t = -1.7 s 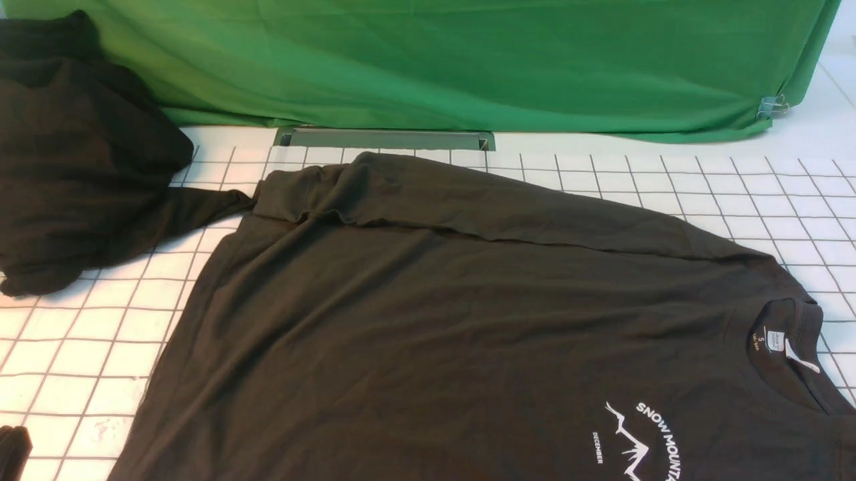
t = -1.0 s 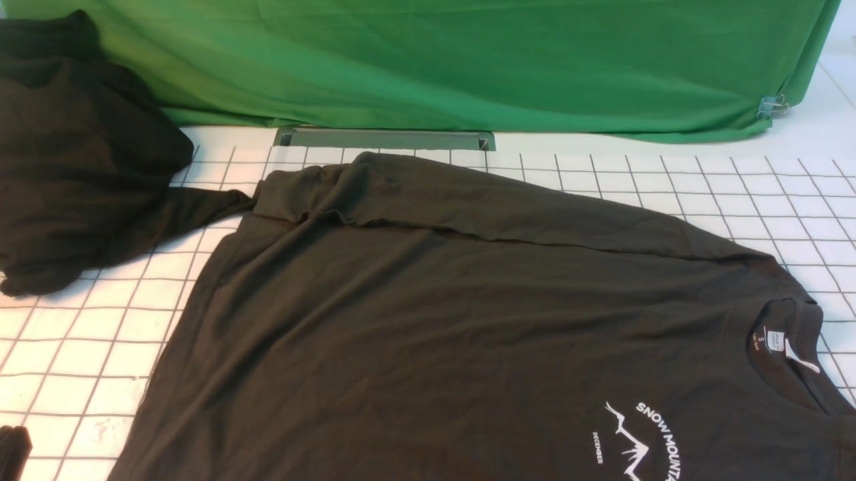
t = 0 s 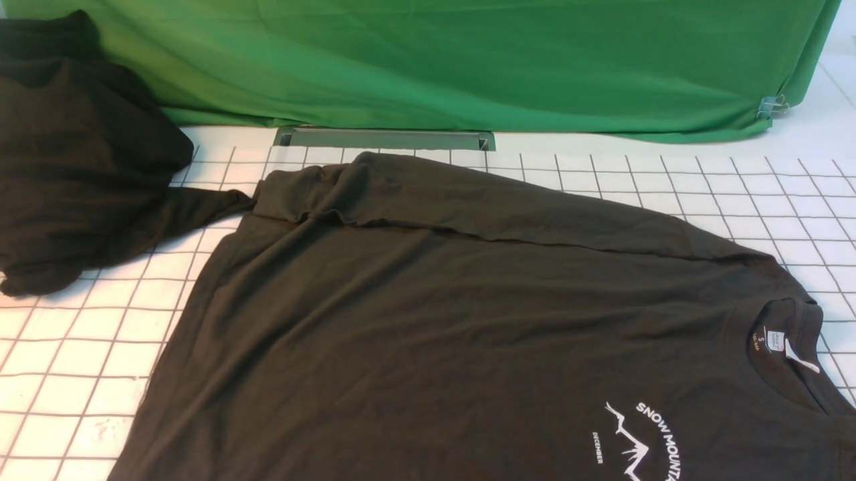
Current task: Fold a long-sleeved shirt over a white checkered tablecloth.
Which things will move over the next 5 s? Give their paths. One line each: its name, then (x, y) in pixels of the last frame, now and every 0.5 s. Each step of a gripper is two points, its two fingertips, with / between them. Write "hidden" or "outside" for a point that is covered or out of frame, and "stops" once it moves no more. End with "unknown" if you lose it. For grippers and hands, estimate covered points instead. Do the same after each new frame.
robot's left gripper: outside outside (50, 329)/(51, 329) outside outside outside (149, 380)/(151, 381) (232, 198)/(234, 198) (247, 184)/(249, 184) (254, 202)/(255, 202) (255, 200)/(256, 200)
robot's right gripper: outside outside outside (817, 395)/(818, 394) (798, 362)/(799, 361) (796, 360)/(797, 359) (793, 354)/(796, 353) (792, 376)/(796, 374) outside outside outside/(538, 466)

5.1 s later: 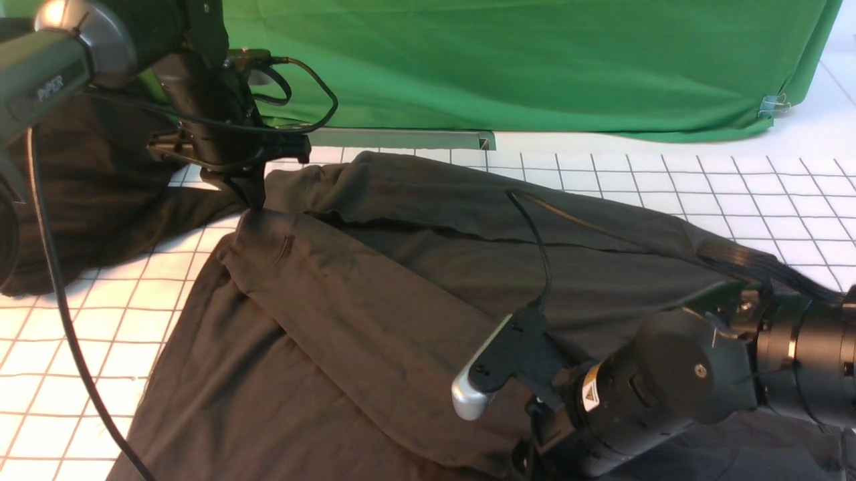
robot's left gripper: (255, 200)/(256, 200) (254, 210)/(255, 210) (257, 209)/(258, 210) (257, 209)/(258, 209) (257, 212)/(258, 212) (266, 215)/(267, 215) (256, 213)/(272, 215) (251, 178)/(292, 182) (265, 201)/(289, 202) (288, 197)/(291, 197) (276, 178)/(279, 178)
robot's right gripper: outside/(529, 460) outside outside outside outside outside outside outside outside outside outside

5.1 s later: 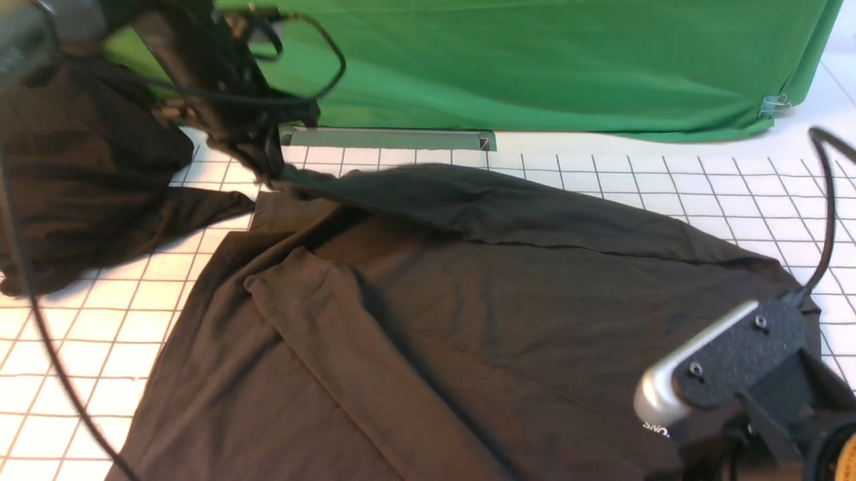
robot's left gripper: (270, 164)/(273, 164) (215, 256)/(219, 257) (190, 389)/(203, 390) (179, 257)/(242, 259) (253, 138)/(302, 144) (239, 195)/(282, 200) (267, 194)/(270, 194) (237, 157)/(239, 158) (169, 108)/(219, 126) (155, 160)/(156, 160) outside
robot's right gripper: outside/(685, 463) (717, 396)/(718, 395) (708, 383)/(709, 383) (709, 386)/(711, 385) (709, 392)/(712, 391) (740, 418)/(743, 417) (739, 418)/(744, 416) (738, 420)/(744, 417) (731, 437)/(740, 434) (701, 473)/(709, 468) outside

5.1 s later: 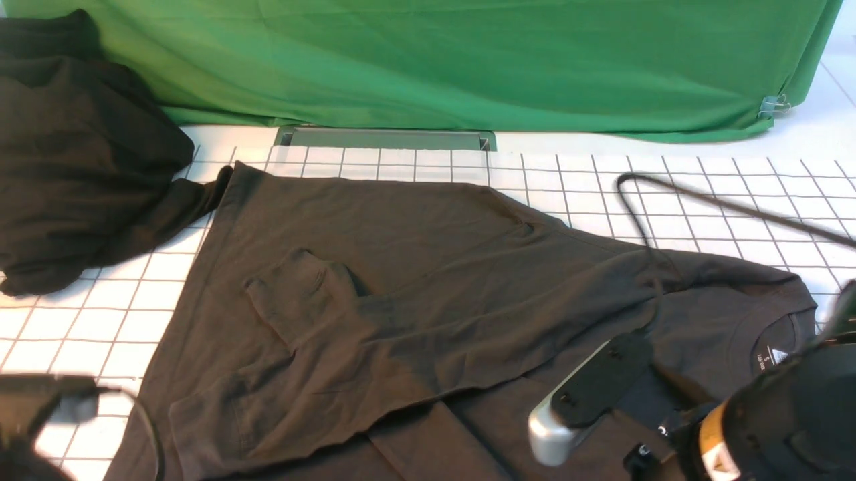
black long-sleeved shirt: (456, 349) (456, 349) (456, 349) (456, 349) (456, 349) (456, 350) (464, 343) (478, 317) (476, 281) (479, 287) (479, 287)
robot's left gripper: outside outside outside outside outside outside (32, 457)/(36, 457) (126, 200)/(129, 200) (214, 139)/(216, 139) (202, 147)/(229, 145) (248, 74)/(257, 73)
robot's right gripper: outside outside outside outside outside outside outside (648, 341)/(650, 339) (596, 206)/(598, 204) (561, 204)/(582, 194) (667, 165)/(669, 165)

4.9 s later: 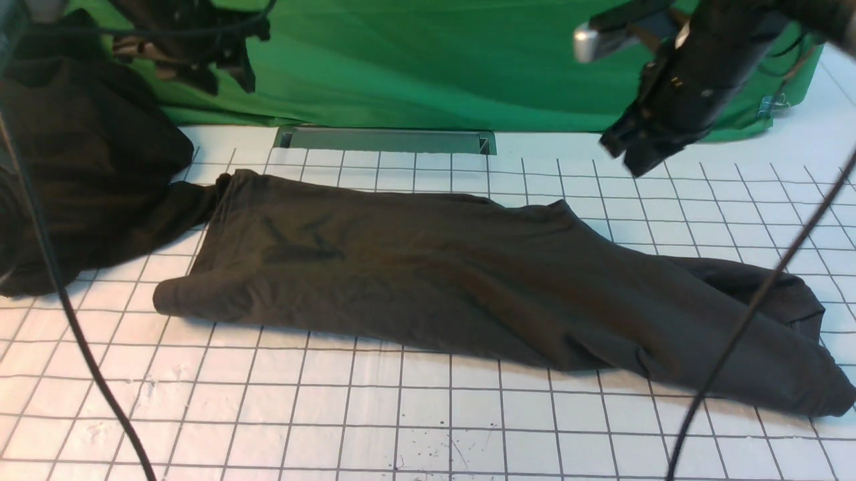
black long-sleeved shirt: (479, 287) (479, 287) (479, 288) (481, 285) (481, 285) (481, 285) (475, 279) (467, 272) (462, 266) stops
robot's left gripper: (213, 91)/(247, 87) (312, 254)/(312, 254) (290, 325)/(290, 326) (289, 325)/(290, 325) (272, 266)/(272, 266) (204, 125)/(211, 124) (220, 181)/(257, 181) (232, 171)/(234, 171) (220, 133)/(222, 134) (218, 137)/(223, 137) (214, 143)/(222, 143)
robot's right gripper: (626, 172)/(634, 168) (734, 290)/(763, 283) (718, 313)/(727, 311) (736, 241)/(737, 241) (715, 239)/(738, 231) (672, 136)/(702, 129) (559, 185)/(585, 176) (554, 183)/(579, 174) (533, 196)/(559, 188) (527, 197)/(530, 196) (521, 176)/(531, 172)

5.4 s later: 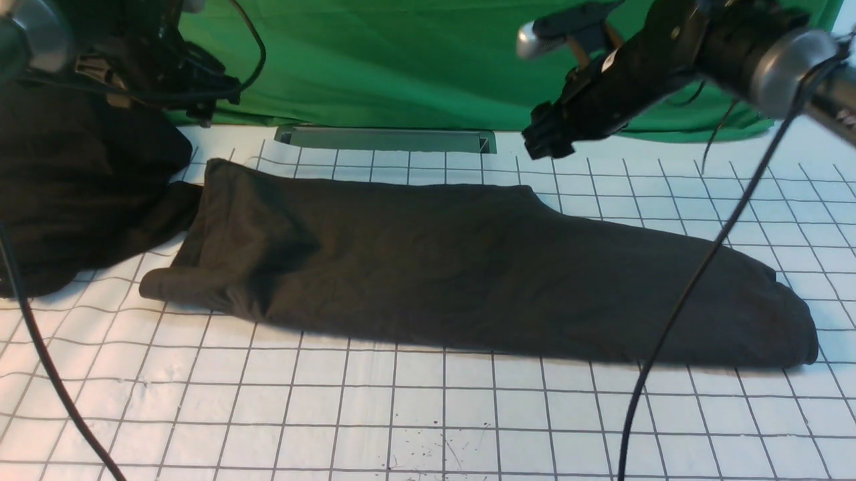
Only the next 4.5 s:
black long-sleeved shirt: (461, 271) (461, 271) (461, 271) (460, 271) (457, 270) (456, 270) (456, 270) (457, 272) (514, 277) (508, 273)
robot's left gripper: (163, 107)/(206, 115) (219, 231)/(223, 231) (193, 257)/(231, 262) (206, 254)/(207, 255) (169, 229)/(179, 231) (129, 193)/(167, 201) (239, 224)/(239, 224) (213, 301)/(213, 301) (181, 222)/(181, 222) (161, 191)/(161, 191)
robot's right gripper: (526, 152)/(558, 140) (560, 168)/(587, 158) (561, 170)/(588, 161) (561, 171)/(588, 161) (580, 186)/(607, 175) (695, 218)/(737, 207) (763, 299)/(826, 302) (745, 327)/(780, 329) (845, 303)/(848, 303) (790, 174)/(793, 174)

